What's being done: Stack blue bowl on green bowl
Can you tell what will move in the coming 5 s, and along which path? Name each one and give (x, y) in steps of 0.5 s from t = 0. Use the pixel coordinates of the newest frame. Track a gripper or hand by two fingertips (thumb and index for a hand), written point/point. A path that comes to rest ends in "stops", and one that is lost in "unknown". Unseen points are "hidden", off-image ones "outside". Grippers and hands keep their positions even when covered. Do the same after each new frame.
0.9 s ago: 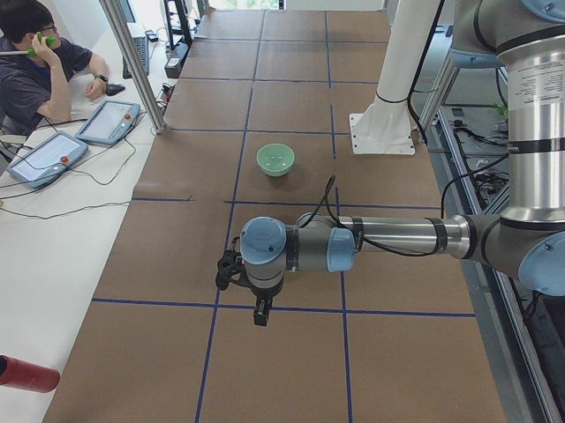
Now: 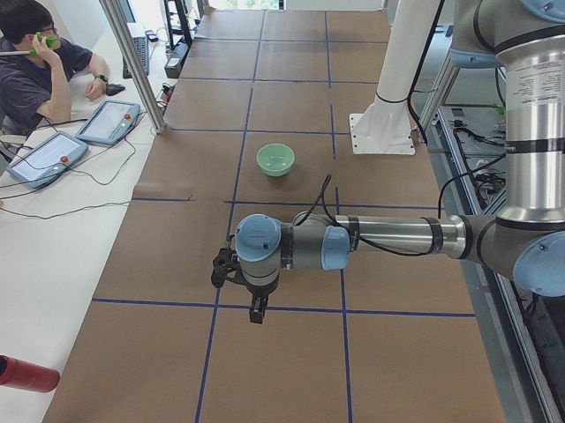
blue bowl: hidden hidden (265, 245) (265, 245) (265, 245) (265, 245) (264, 240) (267, 209) (270, 178) (272, 158) (273, 155)
robot gripper: (256, 323)/(259, 308) (252, 307)/(255, 293) (250, 292)/(253, 278) (257, 281)/(260, 267) (263, 273)/(265, 259) (265, 273)/(267, 260) (267, 261)/(267, 255) (272, 227)/(272, 222) (277, 194)/(277, 189) (281, 170)/(280, 166) (281, 166)/(280, 162)
human hand on the left: (46, 39)/(37, 34) (45, 39)/(36, 35) (44, 39)/(34, 35) (44, 39)/(34, 35) (44, 39)/(34, 35) (41, 40)/(32, 36) (35, 41)/(25, 38) (36, 41)/(26, 38) stops
human hand on the right: (87, 91)/(87, 97) (87, 91)/(87, 97) (87, 91)/(87, 97) (87, 91)/(87, 97) (87, 91)/(87, 97) (87, 91)/(87, 97) (85, 90)/(85, 96) (78, 67)/(76, 73) (71, 45)/(68, 50) (68, 32)/(64, 36) (74, 37)/(69, 39)

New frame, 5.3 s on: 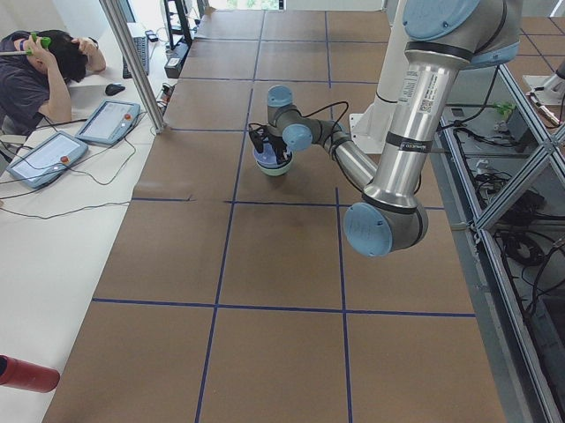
robot gripper: (282, 163)/(280, 160) (283, 166)/(279, 160) (284, 169)/(279, 161) (280, 186)/(275, 175) (264, 236)/(265, 223) (257, 271)/(261, 258) (262, 286)/(266, 272) (267, 300)/(271, 286) (270, 309)/(274, 295) (272, 310)/(275, 296) (275, 313)/(278, 298)
human hand on the right: (78, 40)/(72, 41) (75, 34)/(69, 36) (72, 28)/(67, 32) (70, 26)/(66, 31) (72, 34)/(68, 39) (72, 38)/(69, 43) (70, 36)/(66, 40) (68, 35)/(64, 37) (66, 33)/(62, 35) stops

